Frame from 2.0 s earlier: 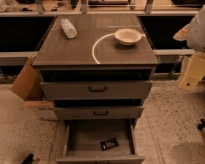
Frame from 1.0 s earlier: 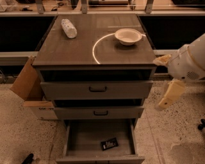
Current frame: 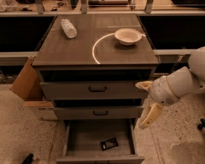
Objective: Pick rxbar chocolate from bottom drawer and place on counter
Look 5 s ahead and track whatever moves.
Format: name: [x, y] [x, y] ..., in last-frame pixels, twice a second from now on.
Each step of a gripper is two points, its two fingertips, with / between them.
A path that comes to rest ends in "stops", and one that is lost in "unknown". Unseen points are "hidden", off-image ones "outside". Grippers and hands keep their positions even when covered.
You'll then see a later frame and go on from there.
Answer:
robot gripper: [135, 85]/[140, 127] [134, 95]/[139, 136] [133, 105]/[138, 144] [132, 113]/[136, 152] [129, 120]/[132, 156] [125, 126]/[127, 160] [123, 128]/[126, 161] [120, 128]/[123, 159] [118, 127]/[121, 157] [116, 126]/[119, 155] [115, 125]/[118, 153]

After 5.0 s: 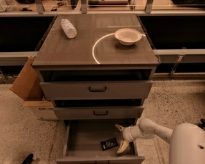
robot gripper: [115, 125]/[118, 153] [113, 125]/[117, 152] [112, 125]/[115, 152] [110, 126]/[114, 152] [109, 127]/[112, 153] [108, 127]/[111, 153] [107, 128]/[111, 153] [107, 129]/[110, 154] [106, 130]/[110, 154] [106, 132]/[109, 154] [106, 134]/[108, 153]

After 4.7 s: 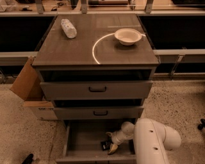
black rxbar chocolate bar: [109, 144] [109, 144] [109, 144] [110, 141] [113, 140] [115, 139] [118, 138] [122, 133] [125, 130] [126, 129] [135, 120]
robot gripper: [106, 133]/[108, 154] [106, 134]/[108, 152] [105, 137]/[107, 149] [106, 137]/[107, 146] [108, 136]/[109, 145] [110, 134]/[112, 144] [113, 133]/[115, 143] [116, 128]/[119, 140] [119, 125]/[121, 136] [120, 123]/[123, 135] [129, 114]/[131, 126]

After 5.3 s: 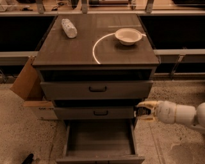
black rxbar chocolate bar: [143, 111] [149, 102] [149, 97] [151, 82] [150, 66] [146, 60] [140, 47] [132, 41] [125, 39] [118, 38] [110, 38]
robot gripper: [136, 106]/[138, 118] [144, 96]/[144, 110] [144, 91]/[144, 106] [144, 76]/[144, 90] [140, 60]/[141, 74] [136, 54]/[138, 69] [131, 39]/[134, 56] [122, 34]/[127, 50] [116, 32]/[120, 48] [109, 31]/[114, 47] [102, 31]/[106, 47]

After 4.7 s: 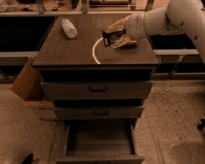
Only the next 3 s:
black rxbar chocolate bar: [116, 37] [108, 39] [100, 40] [97, 39] [94, 36] [93, 42] [92, 49]
robot gripper: [107, 30]/[112, 46] [99, 32]/[103, 47] [91, 33]/[95, 47] [88, 32]/[91, 45] [87, 29]/[89, 42] [90, 22]/[92, 48] [93, 14]/[96, 54]

